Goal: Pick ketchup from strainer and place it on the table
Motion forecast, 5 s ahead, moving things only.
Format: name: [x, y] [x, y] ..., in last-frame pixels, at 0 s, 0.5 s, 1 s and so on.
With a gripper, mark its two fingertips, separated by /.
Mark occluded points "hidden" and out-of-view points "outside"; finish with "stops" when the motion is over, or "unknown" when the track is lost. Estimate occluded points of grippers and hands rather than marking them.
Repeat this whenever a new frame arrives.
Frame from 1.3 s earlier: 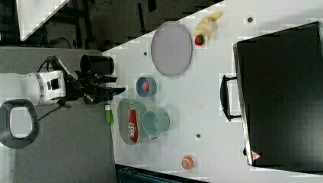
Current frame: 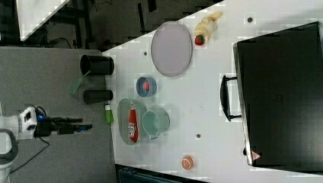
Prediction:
red ketchup bottle: [133, 125] [133, 125] [133, 125] [133, 125] [133, 125] [132, 124] [119, 121] [102, 119] [106, 106] [135, 83] [161, 81]
black robot gripper: [92, 126]/[83, 120] [107, 130]/[100, 126] [123, 133]/[117, 132] [131, 132]/[125, 132] [137, 130]/[131, 130] [137, 128]/[132, 128] [125, 127]/[120, 126] [107, 126]/[102, 124] [112, 115]/[106, 112] [139, 94]/[133, 89] [164, 93]/[158, 87]

